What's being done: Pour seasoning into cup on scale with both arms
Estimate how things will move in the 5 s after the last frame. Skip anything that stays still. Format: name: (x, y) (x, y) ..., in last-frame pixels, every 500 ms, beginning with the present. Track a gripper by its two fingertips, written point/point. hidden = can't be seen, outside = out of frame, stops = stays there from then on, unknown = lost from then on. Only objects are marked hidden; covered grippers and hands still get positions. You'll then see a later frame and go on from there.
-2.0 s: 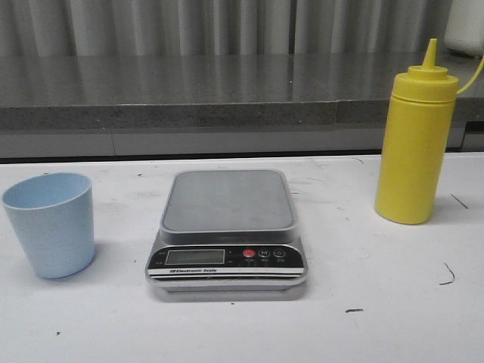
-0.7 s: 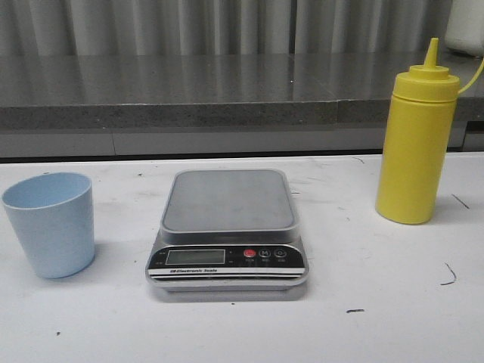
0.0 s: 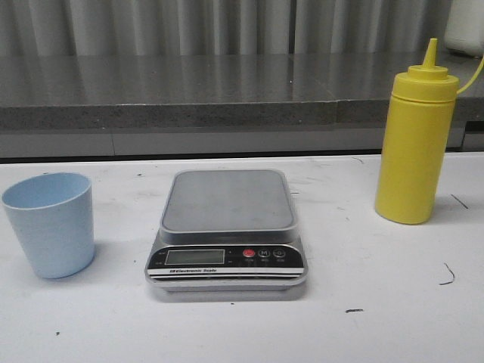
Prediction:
light blue plastic cup: (52, 224) (52, 224) (52, 224) (52, 224) (52, 224) (52, 224) (52, 221) (69, 177) (157, 67) (223, 116) (220, 136)
robot's left gripper: outside outside outside outside outside outside/(47, 214) (19, 217)/(32, 218) (30, 166)/(32, 166) (136, 42)/(138, 41) (202, 117)/(203, 117) (201, 140)/(202, 140)

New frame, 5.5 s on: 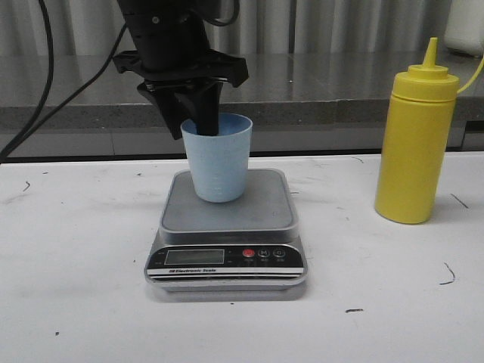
robot's left gripper: (190, 138)/(214, 143) (174, 81)/(207, 85) outside outside stops
robot's right gripper: outside outside outside outside outside outside outside outside outside (447, 147)/outside (410, 172)/(465, 167)

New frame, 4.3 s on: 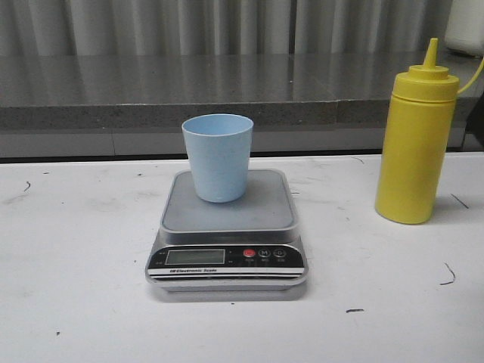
yellow squeeze bottle: (415, 141) (415, 141) (414, 140) (413, 140) (412, 124) (409, 83) (405, 43) (364, 48) (348, 68) (338, 53) (333, 44)
robot's right gripper: (472, 122)/outside (422, 169)/(479, 163) (394, 176)/(446, 171) (375, 149)/(424, 148) (366, 155)/(406, 154) (367, 129)/(407, 119) (370, 81)/(397, 50) (343, 85)/(354, 44) (342, 111)/(336, 70) (336, 71)/(320, 30) (332, 59)/(313, 19)

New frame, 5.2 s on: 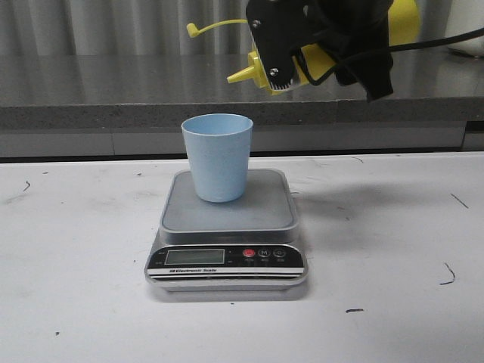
yellow squeeze bottle: (332, 45) (357, 96) (399, 37) (435, 71) (440, 92) (424, 104) (408, 119) (404, 135) (408, 138) stops
robot's right gripper: (332, 72)/(318, 31) (339, 130)/(358, 92) (366, 75)/(400, 42) (429, 118)/(474, 104) (383, 127)/(422, 118) (367, 134)/(403, 127) (358, 146)/(392, 140) (358, 154)/(391, 149) (361, 156)/(402, 150) (402, 169)/(451, 166) outside

